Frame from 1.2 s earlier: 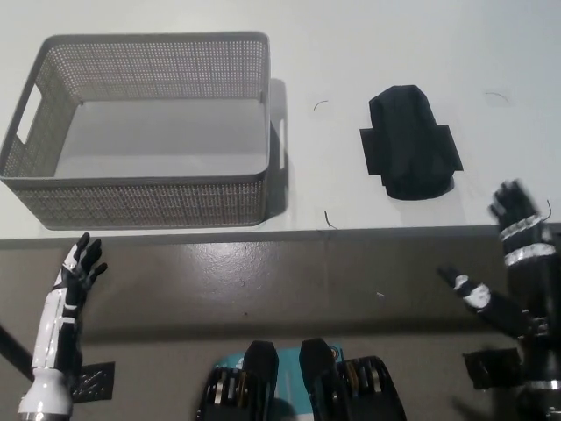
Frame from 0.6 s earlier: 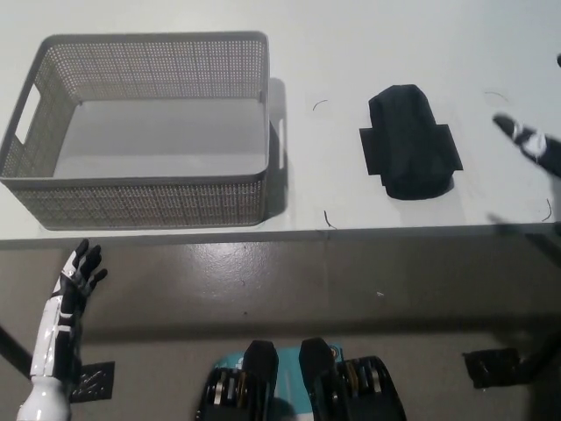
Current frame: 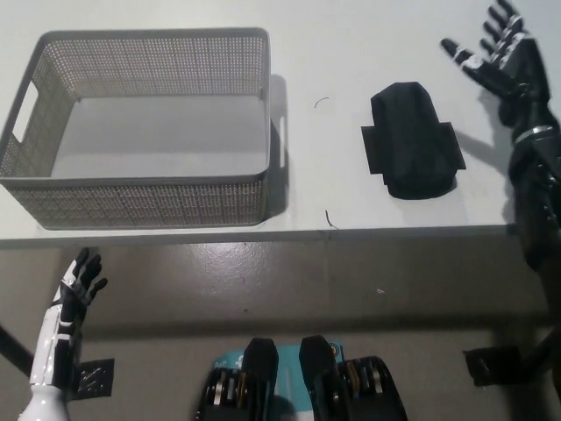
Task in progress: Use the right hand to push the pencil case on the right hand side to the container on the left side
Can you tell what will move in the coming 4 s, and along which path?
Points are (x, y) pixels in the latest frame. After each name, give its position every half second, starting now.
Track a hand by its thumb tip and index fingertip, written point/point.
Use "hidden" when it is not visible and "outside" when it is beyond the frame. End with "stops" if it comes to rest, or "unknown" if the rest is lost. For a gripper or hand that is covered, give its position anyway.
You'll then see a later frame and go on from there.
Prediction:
black fabric pencil case: (410, 142) (410, 142) (379, 144) (330, 148) (304, 148) (308, 149) stops
left robot hand: (105, 281)/(86, 249) (104, 285)/(85, 255) (103, 289)/(84, 259) (104, 288)/(84, 258) (105, 284)/(85, 253) (106, 281)/(85, 249) (106, 277)/(86, 245) (105, 266)/(85, 234) (103, 256)/(84, 225)
right robot hand: (444, 42)/(500, 0) (412, 103)/(459, 69) (376, 123)/(419, 96) (324, 122)/(366, 95) (295, 115)/(335, 85) (319, 119)/(363, 74) (396, 91)/(459, 24) (439, 178)/(514, 99) (435, 282)/(501, 209)

